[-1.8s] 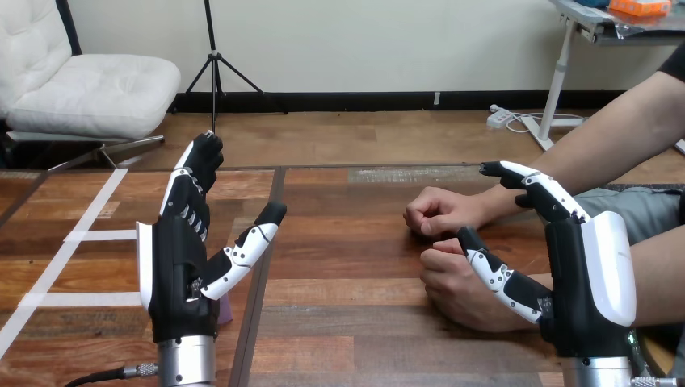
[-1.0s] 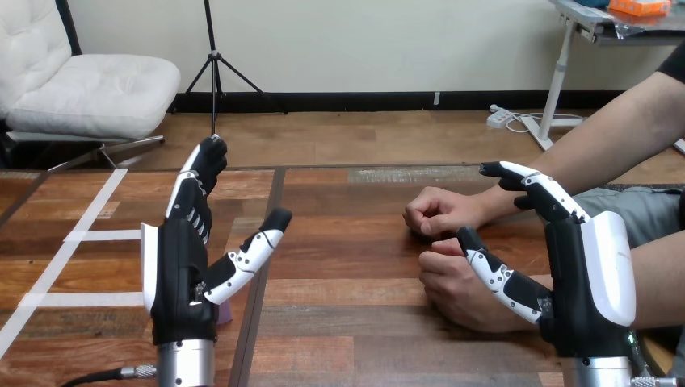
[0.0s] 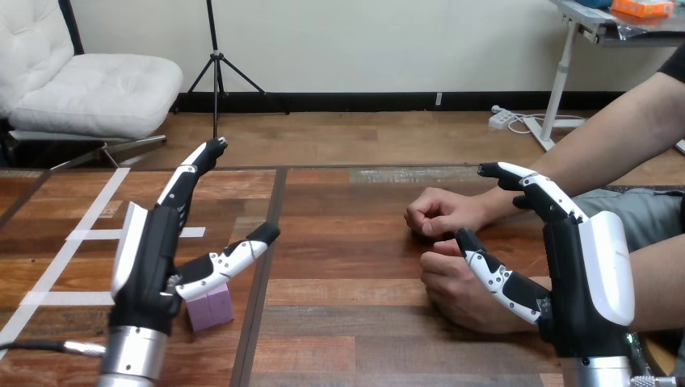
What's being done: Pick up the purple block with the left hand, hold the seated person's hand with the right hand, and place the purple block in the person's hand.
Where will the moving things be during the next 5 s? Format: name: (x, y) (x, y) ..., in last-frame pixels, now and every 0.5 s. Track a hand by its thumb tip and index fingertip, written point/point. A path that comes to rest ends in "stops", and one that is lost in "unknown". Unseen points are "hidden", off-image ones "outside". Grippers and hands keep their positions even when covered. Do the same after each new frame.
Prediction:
left robot hand: (275, 228)/(223, 140) (262, 242)/(220, 154) (250, 261)/(219, 171) (243, 282)/(224, 190) (250, 295)/(238, 206) (254, 305)/(245, 216) (256, 307)/(243, 220) (257, 308)/(242, 221) (261, 302)/(240, 214) (255, 310)/(235, 221) (244, 321)/(229, 235)

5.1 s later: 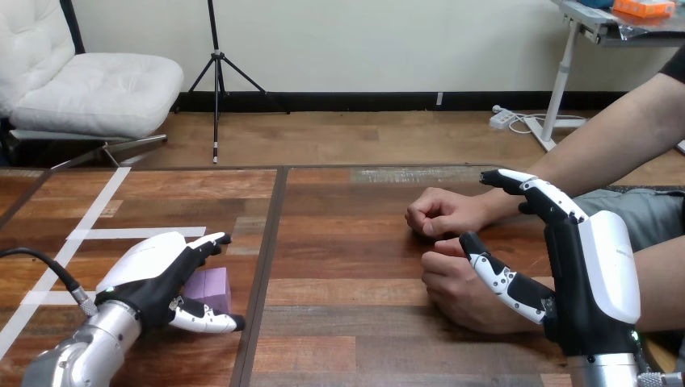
left robot hand: (242, 323)/(228, 237) (232, 324)/(223, 236) (225, 326)/(220, 241) (223, 327)/(218, 252) (224, 325)/(219, 258) (224, 324)/(219, 258) (226, 320)/(219, 258) (227, 313)/(223, 260) (227, 309)/(224, 257) (230, 308)/(226, 257) (234, 307)/(228, 259)
right robot hand: (464, 236)/(482, 177) (464, 237)/(481, 178) (464, 238)/(480, 180) (464, 240)/(478, 183) (463, 241)/(476, 184) (462, 242)/(475, 187) stops

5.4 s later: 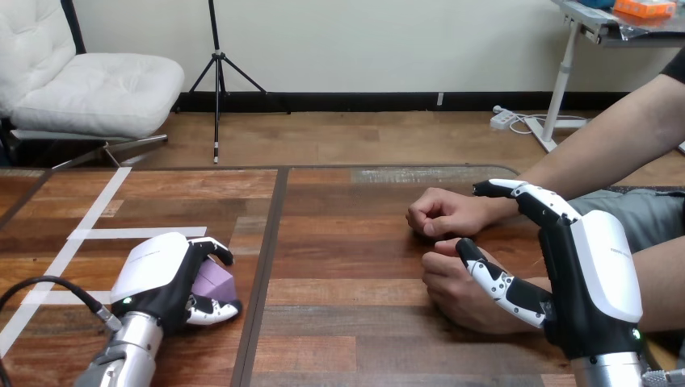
purple block: (213, 286) (216, 288) (217, 288) (222, 286) (228, 281) (239, 262) (244, 254) (251, 251) (253, 242) (258, 236) (262, 237)
left robot hand: (238, 307)/(230, 261) (248, 308)/(232, 269) (249, 308)/(232, 269) (257, 305)/(237, 266) (266, 296)/(243, 258) (280, 265)/(252, 234) (285, 249)/(255, 224) (291, 245)/(261, 222) (293, 236)/(263, 213) (298, 230)/(267, 206) (302, 230)/(272, 208)
right robot hand: (461, 243)/(473, 188) (461, 243)/(473, 188) (461, 243)/(473, 188) (462, 243)/(473, 188) (462, 243)/(473, 188) (464, 243)/(476, 188) (470, 245)/(481, 188) (469, 253)/(483, 189) (479, 270)/(491, 188) (506, 314)/(510, 215) (530, 339)/(524, 244)

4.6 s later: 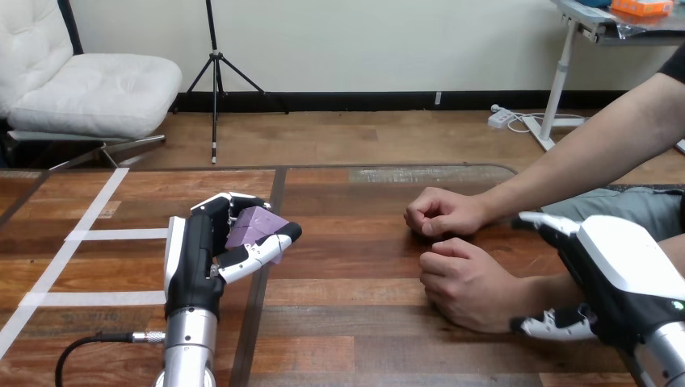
right robot hand: (513, 324)/(514, 221) (534, 343)/(527, 249) (543, 344)/(533, 253) (548, 346)/(533, 257) (553, 347)/(533, 260) (554, 350)/(531, 266) (550, 355)/(527, 272) (544, 355)/(522, 275) (541, 348)/(519, 275) (541, 344)/(522, 277) (541, 341)/(526, 278)

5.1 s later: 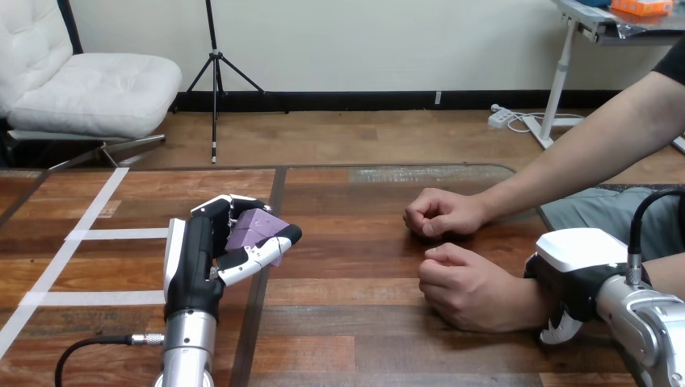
purple block: (258, 237) (258, 237) (256, 237) (255, 237) (256, 237) (256, 237) (258, 237) (261, 238) (264, 238) (276, 236) (297, 231)
left robot hand: (299, 231)/(269, 208) (299, 231)/(269, 208) (296, 230)/(267, 208) (295, 230)/(266, 208) (296, 230)/(268, 208) (296, 230)/(268, 208) (299, 231)/(270, 208) (301, 231)/(273, 209) (304, 232)/(276, 210) (315, 229)/(288, 207) (332, 224)/(306, 201)
right robot hand: (542, 340)/(527, 278) (544, 336)/(530, 276) (545, 334)/(533, 274) (544, 333)/(534, 273) (543, 332)/(534, 273) (541, 332)/(532, 272) (538, 325)/(530, 266) (534, 315)/(528, 255) (529, 306)/(526, 245) (525, 299)/(523, 238) (524, 295)/(521, 234)
human hand on the right: (427, 253)/(432, 266) (428, 252)/(433, 265) (429, 251)/(433, 264) (430, 249)/(433, 262) (430, 246)/(430, 260) (429, 242)/(412, 259) (423, 241)/(390, 273) (418, 229)/(377, 277) (413, 217)/(364, 281) (410, 206)/(359, 279) (407, 202)/(358, 282)

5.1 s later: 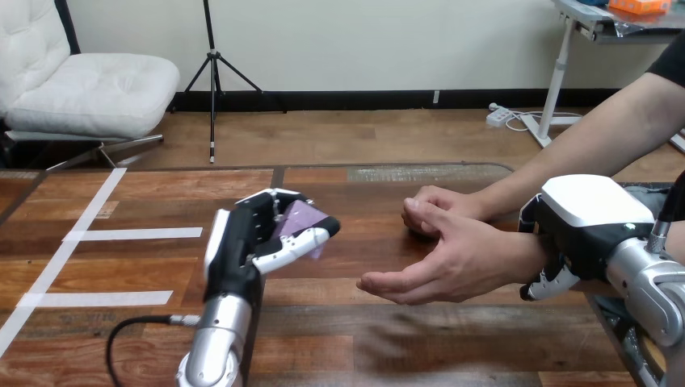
purple block: (302, 230) (319, 212) (337, 194) (351, 190) (364, 194) (375, 198) (381, 200) stops
left robot hand: (336, 223)/(310, 200) (354, 206)/(328, 182) (371, 189)/(345, 165) (386, 186)/(361, 161) (401, 192)/(377, 166) (413, 197)/(388, 169) (419, 199)/(394, 171) stops
right robot hand: (524, 294)/(521, 233) (522, 287)/(517, 225) (519, 280)/(513, 217) (517, 278)/(512, 214) (517, 277)/(512, 214) (516, 274)/(511, 211) (514, 267)/(508, 204) (509, 257)/(503, 196) (504, 251)/(498, 192) stops
human hand on the right: (406, 201)/(358, 283) (403, 189)/(352, 275) (401, 178)/(347, 267) (403, 170)/(344, 260) (404, 167)/(342, 255) (405, 164)/(341, 247) (405, 158)/(344, 239) (398, 155)/(352, 233) (386, 161)/(355, 230) (379, 161)/(355, 227) (377, 163)/(355, 227)

